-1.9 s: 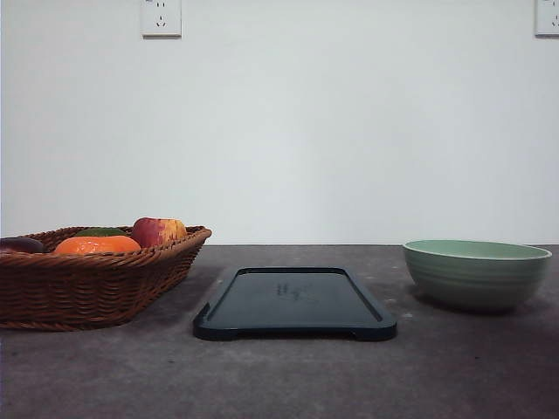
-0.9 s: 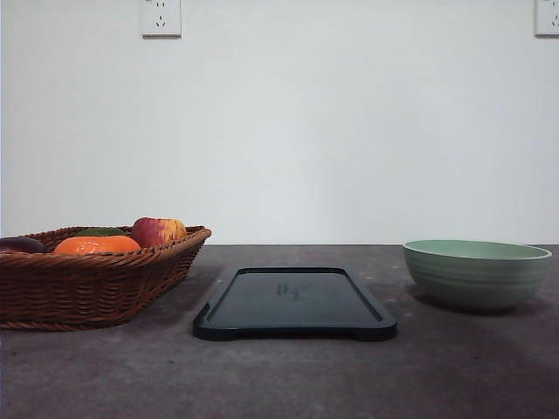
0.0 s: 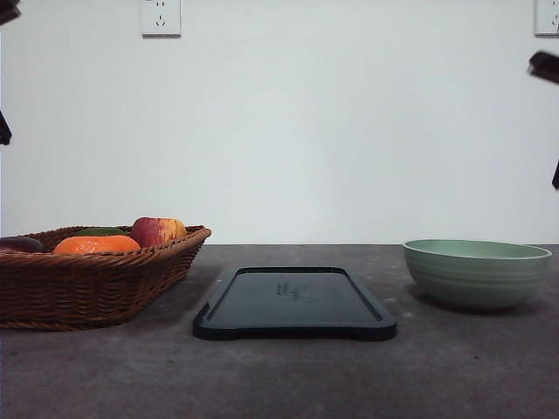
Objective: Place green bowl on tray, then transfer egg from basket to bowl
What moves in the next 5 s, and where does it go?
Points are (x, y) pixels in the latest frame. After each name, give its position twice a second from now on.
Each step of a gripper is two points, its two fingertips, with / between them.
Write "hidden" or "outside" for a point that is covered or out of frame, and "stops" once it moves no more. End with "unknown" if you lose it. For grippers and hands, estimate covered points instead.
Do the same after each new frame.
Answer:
green bowl: (477, 275) (477, 275) (477, 275) (477, 274) (484, 265) (440, 179) (339, 207) (292, 251) (293, 270) stops
robot's left gripper: (16, 145)/(18, 144) outside/(40, 142) stops
robot's right gripper: (553, 203)/(554, 203) (538, 199)/outside (545, 174)/outside (528, 247)/outside (543, 274)/(543, 274) (460, 151)/(460, 151) (345, 207)/(345, 207) (328, 258)/(339, 260) (316, 211)/(337, 215) (347, 186)/(369, 190) (465, 221)/(489, 224)

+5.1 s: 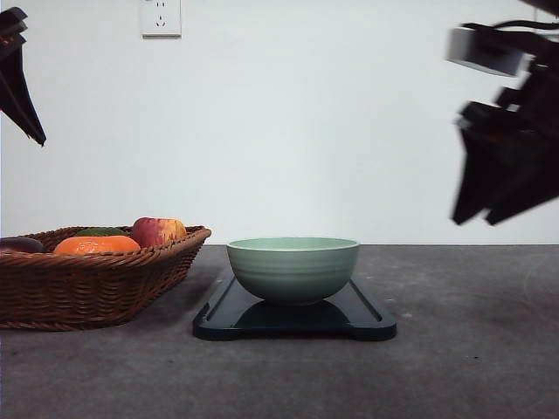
brown egg: hidden hidden hidden hidden hidden hidden (100, 203) (160, 164) (222, 157) (263, 194) (299, 258)
robot's left gripper: outside/(38, 145) (29, 164)/(72, 141) (83, 196)/(122, 184) (90, 260)/(130, 254) (90, 270)/(130, 265) (98, 278)/(120, 275) (96, 264)/(118, 261) (155, 167)/(175, 161) (245, 125)/(263, 117) (270, 209)/(289, 203) (309, 276)/(331, 273)
robot's right gripper: (457, 223)/(481, 226) (482, 196)/(507, 199) (478, 195)/(503, 199) (477, 193)/(501, 197) stops

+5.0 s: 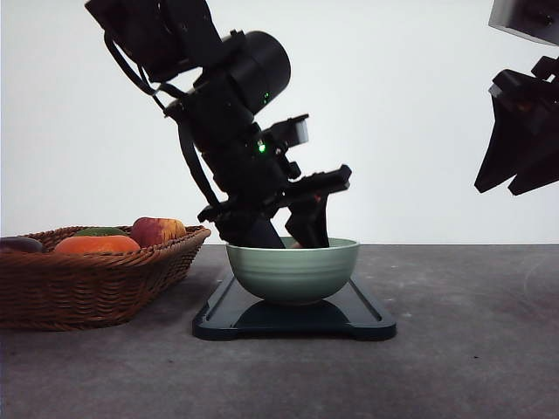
robot's left gripper: (309, 270)/(331, 267) (301, 280)/(340, 275) (295, 215)/(332, 206) (182, 198)/(217, 189) (33, 200)/(75, 191) (14, 180)/(14, 180) (13, 181)/(13, 181) outside outside outside outside
robot's right gripper: (475, 190)/(499, 194) (475, 190)/(499, 194) (475, 190)/(499, 194) (475, 190)/(499, 194) (475, 191)/(499, 194) (497, 205)/(498, 205) stops

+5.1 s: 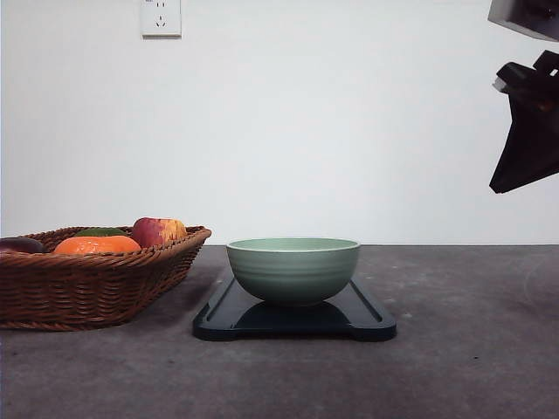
robot's right gripper: (490, 193)/(491, 193) outside outside outside stops

